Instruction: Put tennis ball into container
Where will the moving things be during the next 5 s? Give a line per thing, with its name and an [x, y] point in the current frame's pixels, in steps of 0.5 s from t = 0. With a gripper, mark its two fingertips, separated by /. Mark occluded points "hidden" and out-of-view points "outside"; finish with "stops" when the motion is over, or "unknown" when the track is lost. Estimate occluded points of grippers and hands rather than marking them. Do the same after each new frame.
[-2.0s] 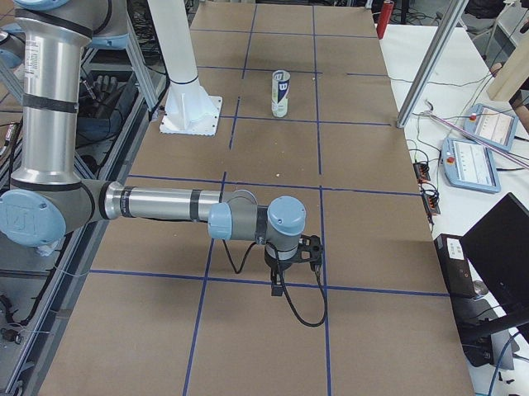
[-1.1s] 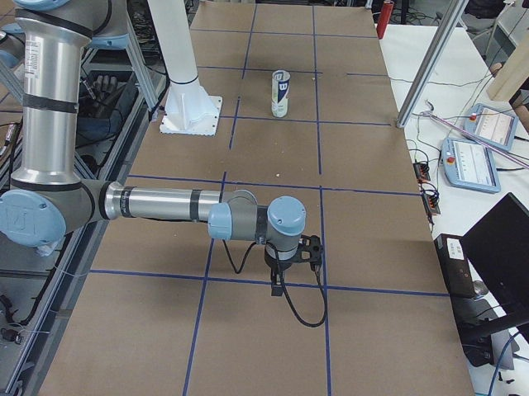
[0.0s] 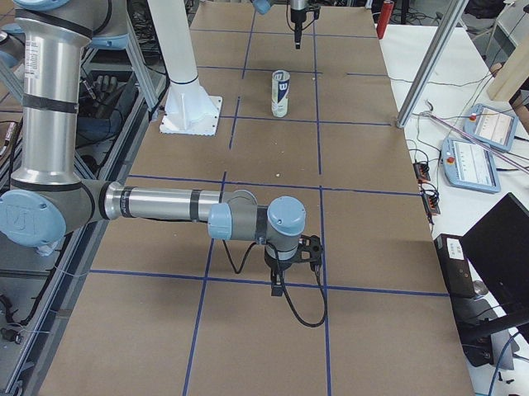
yellow tennis ball: hidden hidden hidden hidden hidden hidden hidden [287, 50] [282, 38] [280, 51] [279, 60]
right gripper: [298, 49]/[298, 43] [289, 65]/[289, 59] [284, 74]/[284, 68] [282, 78]/[282, 73] [280, 82]/[280, 76] [283, 73]/[283, 67] [286, 64]/[286, 58] [287, 54]/[287, 48] [283, 42]/[283, 36] [281, 55]/[281, 48] [281, 64]/[281, 57]

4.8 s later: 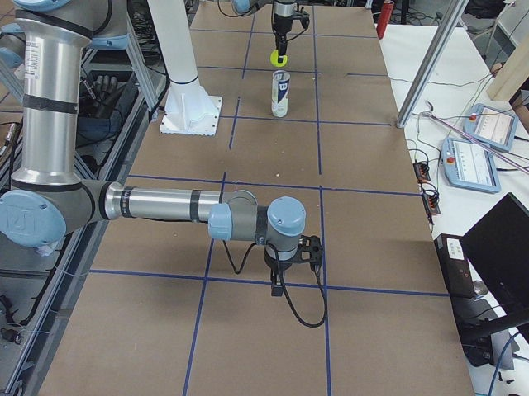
yellow tennis ball: [279, 59] [281, 62] [283, 66] [283, 71] [282, 76] [281, 80] stops

